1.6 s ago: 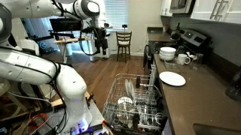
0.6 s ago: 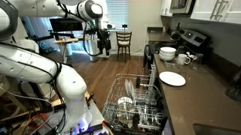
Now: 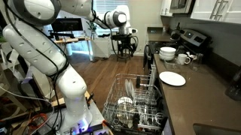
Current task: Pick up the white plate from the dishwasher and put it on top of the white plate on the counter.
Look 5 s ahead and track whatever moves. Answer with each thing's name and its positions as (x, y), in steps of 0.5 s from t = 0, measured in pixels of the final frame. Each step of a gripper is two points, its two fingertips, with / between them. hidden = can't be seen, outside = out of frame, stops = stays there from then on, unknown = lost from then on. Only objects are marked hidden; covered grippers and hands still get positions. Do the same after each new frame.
white plate: (131, 89) (131, 89) (131, 89) (131, 89) (131, 89) (131, 89) (131, 89) (131, 89) (131, 89) (131, 88) (132, 82)
gripper: (132, 57)/(123, 56) (138, 61)/(129, 60) (135, 68)/(126, 66) (135, 70)/(127, 68) (135, 76)/(127, 75) (135, 79)/(127, 78) (135, 81)/(128, 80) (133, 82)/(130, 81) (131, 81)/(130, 81) (130, 81)/(130, 81) (131, 74)/(131, 74)

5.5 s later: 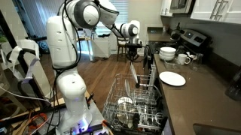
white plate: (134, 72) (143, 69) (146, 68) (150, 67) (152, 68) (154, 70) (158, 71) (163, 72) (164, 74) (165, 75) (169, 75)
gripper: (132, 65)/(131, 65) (138, 61)/(137, 61) (142, 63)/(141, 63) (143, 61)/(143, 61) (144, 61)/(144, 62) (146, 64)/(146, 64) (151, 65)/(150, 65) (155, 66)/(154, 66) (154, 67)/(154, 68) (156, 69)/(156, 69) (160, 69)/(159, 69)

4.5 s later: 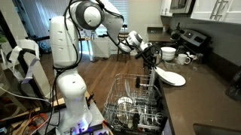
white plate: (165, 75) (168, 75) (172, 75) (174, 76) (176, 77) (176, 77) (177, 77) (177, 78) (176, 78) (173, 77) (171, 77)
gripper: (156, 69)/(155, 69) (160, 69)/(159, 69) (162, 69)/(161, 70) (165, 71)/(164, 71) (166, 71)/(165, 71) (166, 71)/(165, 71) (167, 71)/(166, 71) (166, 74)/(165, 75) (168, 74)/(164, 76) (168, 70)/(160, 74) (167, 69)/(160, 73)

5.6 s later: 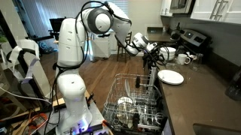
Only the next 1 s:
gripper: (165, 66)/(160, 69) (158, 57)/(150, 62) (151, 58)/(141, 61)

